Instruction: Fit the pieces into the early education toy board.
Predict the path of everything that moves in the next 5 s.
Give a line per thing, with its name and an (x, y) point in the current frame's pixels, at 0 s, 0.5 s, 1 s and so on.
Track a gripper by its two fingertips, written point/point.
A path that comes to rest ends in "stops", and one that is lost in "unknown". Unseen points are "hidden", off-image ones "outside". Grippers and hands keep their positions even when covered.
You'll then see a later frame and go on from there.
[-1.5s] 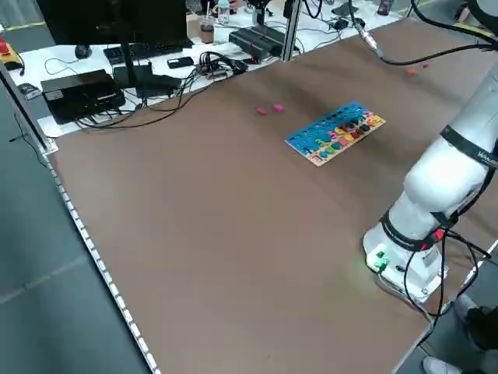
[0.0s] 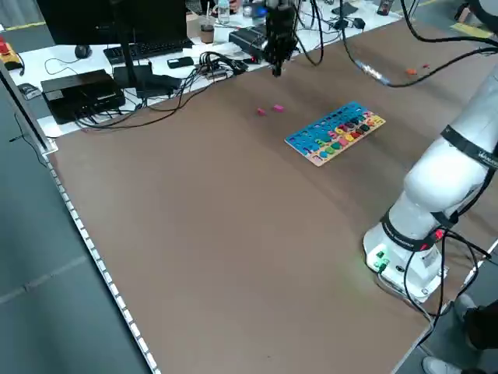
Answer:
blue number puzzle board: (335, 133) (335, 133) (335, 133) (335, 133) (335, 133) (335, 133) (335, 133) (335, 133) (336, 133) (340, 130) (344, 127)
left gripper: (275, 76)/(279, 75) (281, 99)/(284, 98) (287, 123)/(290, 121) (293, 146)/(296, 144) (293, 151)/(296, 149) (293, 154)/(297, 152) (295, 155)/(298, 153) (296, 156)/(299, 153) (298, 155)/(301, 153) (304, 152)/(307, 150) (310, 149)/(313, 147)
right gripper: outside outside outside (408, 55)/(420, 55) (406, 62)/(418, 62) (405, 66)/(417, 66) (405, 68)/(417, 68) (406, 69)/(417, 69) stops

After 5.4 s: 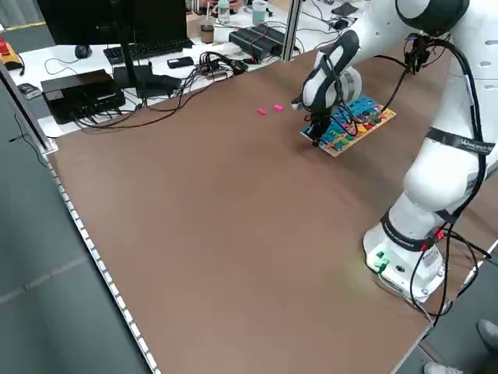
blue number puzzle board: (348, 125) (354, 121) (360, 117) (363, 114) (366, 112) (368, 110) (371, 108) (373, 106) (374, 105) stops
left gripper: (314, 146)/(317, 144) (321, 142)/(324, 140) (328, 138)/(331, 136) (332, 135)/(335, 133) (335, 132)/(338, 131) (338, 130)/(341, 128) (341, 128)/(344, 126) (342, 125)/(345, 123) (341, 121)/(344, 120) (341, 118)/(344, 117) (332, 111)/(335, 109)

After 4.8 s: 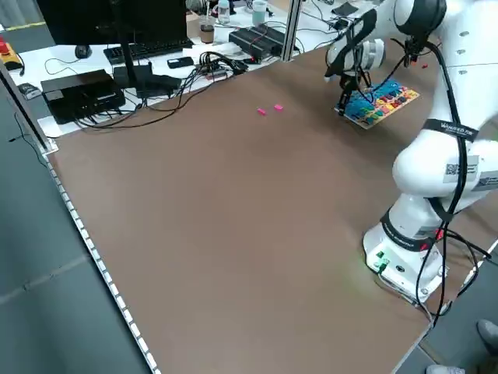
left gripper: (340, 116)/(343, 115) (320, 103)/(323, 101) (299, 90)/(304, 87) (283, 87)/(289, 84) (268, 91)/(279, 87) (264, 103)/(275, 98) (259, 107)/(270, 103) (258, 110)/(267, 105) (258, 111)/(267, 107) (258, 114)/(266, 109) (259, 116)/(267, 111)
right gripper: (405, 66)/(409, 67) (402, 74)/(407, 74) (400, 81)/(405, 81) (399, 85)/(403, 85) (398, 87)/(402, 87) (396, 90)/(401, 90) stops

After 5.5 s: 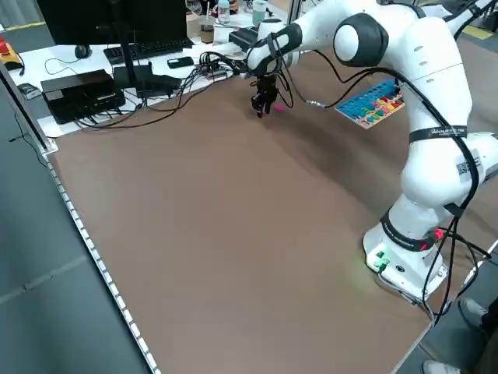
narrow pink puzzle piece: (261, 111) (261, 111) (262, 112) (263, 112) (263, 110) (283, 98) (308, 96) (335, 101) (347, 105) (357, 108) (360, 111)
left gripper: (260, 118)/(268, 113) (261, 117)/(267, 113) (261, 116)/(266, 113) (261, 115)/(265, 112) (261, 113)/(265, 110) (281, 101)/(285, 98) (307, 98)/(311, 96) (333, 103)/(337, 100) (346, 106)/(350, 104) (355, 110)/(359, 108) (358, 112)/(362, 110)
right gripper: (396, 93)/(402, 93) (397, 92)/(403, 92) (400, 84)/(406, 84) (406, 73)/(413, 73) (415, 61)/(422, 61) (423, 52)/(431, 52) (426, 50)/(435, 50) (426, 54)/(436, 54) (426, 58)/(435, 58) (425, 63)/(434, 63) (424, 65)/(433, 65)

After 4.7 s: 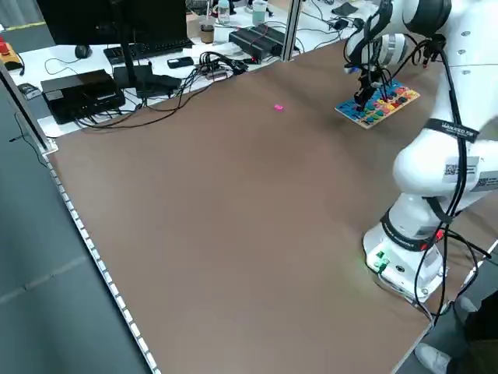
right gripper: (424, 65)/(433, 65) (424, 66)/(433, 66) (423, 66)/(432, 66) (423, 67)/(431, 67) (423, 67)/(430, 67) (423, 67)/(429, 67) (423, 67)/(428, 67) (423, 68)/(428, 68) (423, 67)/(427, 67) (422, 62)/(426, 62) (421, 57)/(425, 57)

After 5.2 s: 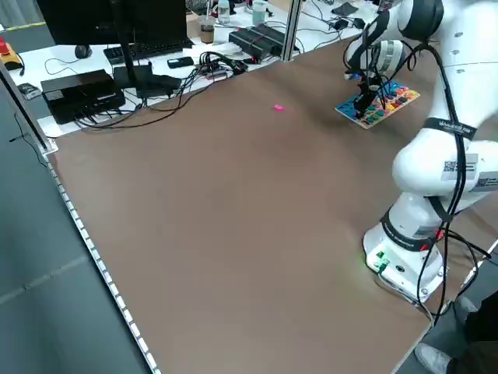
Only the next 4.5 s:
left gripper: (358, 118)/(363, 115) (356, 109)/(361, 107) (336, 98)/(341, 95) (310, 86)/(317, 83) (289, 79)/(296, 75) (281, 89)/(289, 85) (275, 98)/(283, 94) (275, 102)/(284, 98) (276, 107)/(284, 103) (276, 111)/(284, 107)
right gripper: (420, 55)/(424, 55) (412, 61)/(416, 61) (405, 67)/(409, 67) (398, 73)/(402, 73) (393, 78)/(397, 78) (392, 81)/(396, 81) (392, 84)/(396, 84) stops

